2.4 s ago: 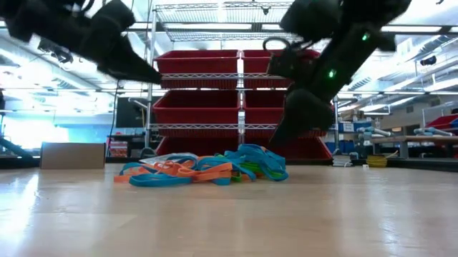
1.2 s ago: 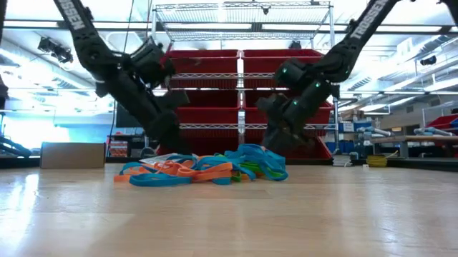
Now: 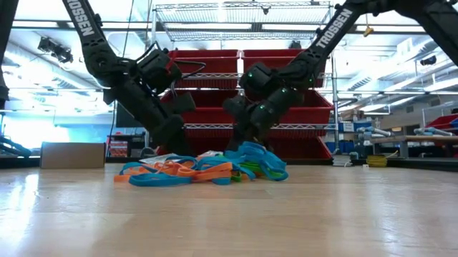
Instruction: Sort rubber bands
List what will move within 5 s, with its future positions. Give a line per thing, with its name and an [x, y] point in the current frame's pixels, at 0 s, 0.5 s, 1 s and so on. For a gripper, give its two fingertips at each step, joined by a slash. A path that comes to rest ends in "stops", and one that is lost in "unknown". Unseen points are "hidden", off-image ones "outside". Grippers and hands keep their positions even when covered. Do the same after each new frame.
clear plastic zip bag: [203, 156] [204, 141] [213, 119] [212, 119] [212, 119] [215, 119] [213, 120] [214, 120] [216, 118] stops
robot's left gripper: [195, 159]/[198, 161] [202, 117]/[204, 116] [192, 46]/[188, 44] [184, 68]/[175, 63] [186, 106]/[178, 104] [188, 104]/[187, 105] [188, 104]/[188, 104] [189, 104]/[189, 104] [191, 102]/[191, 102] stops
robot's right gripper: [224, 157]/[224, 157] [223, 119]/[223, 119] [225, 78]/[225, 78] [224, 77]/[224, 77] [225, 78]/[225, 78] [225, 79]/[225, 79] [230, 84]/[230, 84] [224, 77]/[225, 80] [225, 79]/[225, 81] [226, 80]/[226, 82] [222, 74]/[223, 76]

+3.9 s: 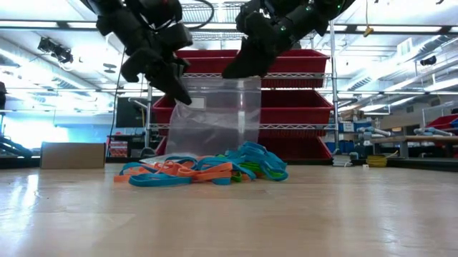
clear plastic zip bag: [215, 118] [216, 118] [217, 117] [218, 117] [225, 114] [228, 111] [230, 109] [227, 110] [224, 111] stops
robot's left gripper: [190, 103]/[190, 103] [192, 101]/[192, 101] [192, 102]/[192, 102] [193, 100]/[193, 100] [198, 95]/[198, 95] [203, 91]/[203, 91] [210, 82]/[210, 82] [206, 82]/[204, 84] [209, 43]/[201, 45] [229, 48]/[221, 50] [234, 83]/[226, 87]
robot's right gripper: [223, 77]/[224, 79] [226, 80]/[227, 82] [221, 73]/[222, 76] [227, 81]/[228, 83] [229, 83]/[229, 85] [232, 84]/[233, 87] [234, 88]/[234, 88] [238, 94]/[238, 94] [239, 96]/[239, 96] [237, 93]/[237, 93] [236, 92]/[236, 92]

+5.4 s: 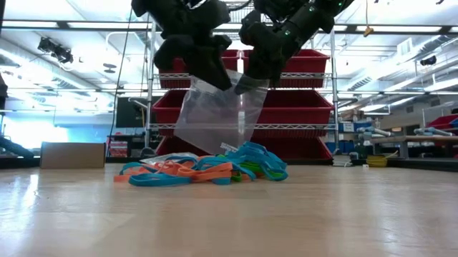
robot's left gripper: [229, 86]/[226, 88] [241, 61]/[238, 64] [234, 74]/[228, 78] [227, 91]/[221, 93] [233, 78]/[229, 82] [235, 71]/[229, 76] [237, 66]/[230, 72] [236, 72]/[230, 77] [229, 87]/[224, 94] [225, 91]/[225, 92] [223, 91]/[223, 91]

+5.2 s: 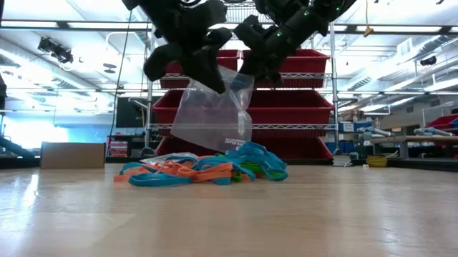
clear plastic zip bag: [214, 109] [217, 105] [220, 102] [219, 97] [219, 96] [219, 95] [224, 99] [230, 107] stops
orange rubber band: [149, 169] [149, 169] [149, 169] [149, 169] [149, 169] [149, 169] [149, 169] [149, 169] [151, 162] [156, 139] [172, 96]
robot's left gripper: [223, 91]/[222, 91] [229, 81]/[229, 82] [224, 79]/[224, 79] [225, 75]/[225, 76] [227, 73]/[222, 81] [227, 47]/[222, 58] [207, 41]/[202, 43] [161, 117]/[146, 120] [142, 150]/[126, 154] [159, 170]/[155, 173] [165, 75]/[164, 75]
robot's right gripper: [232, 89]/[232, 89] [230, 87]/[230, 87] [228, 83]/[228, 83] [220, 70]/[220, 70] [222, 74]/[222, 74] [226, 77]/[226, 77] [226, 75]/[226, 75] [234, 86]/[234, 86] [229, 82]/[229, 82] [230, 84]/[230, 84] [231, 86]/[231, 86]

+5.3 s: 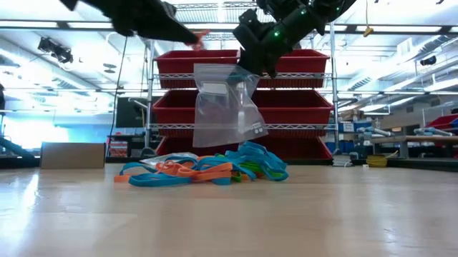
orange rubber band: [198, 40] [223, 58] [223, 121] [222, 133] [221, 133] stops
robot's left gripper: [198, 41]/[198, 41] [222, 57]/[222, 57] [221, 56]/[220, 56] [180, 57]/[171, 55] [171, 138]/[163, 139] [198, 181]/[193, 186] [180, 170]/[180, 170] [180, 113]/[180, 113] [187, 171]/[181, 173] [191, 176]/[189, 176] [195, 163]/[192, 167]

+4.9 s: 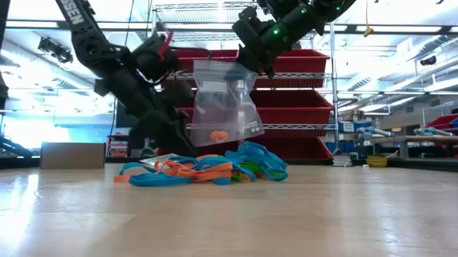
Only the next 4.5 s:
orange rubber band: [176, 166] [176, 166] [175, 165] [169, 157] [169, 128] [187, 65] [206, 28] [219, 49] [224, 98] [229, 124]
robot's left gripper: [197, 157]/[194, 159] [201, 177]/[197, 181] [199, 183]/[199, 183] [169, 145]/[169, 145] [165, 125]/[165, 125] [179, 63]/[179, 63] [206, 5]/[206, 5] [216, 47]/[216, 47] [213, 59]/[213, 59] [211, 33]/[205, 28]

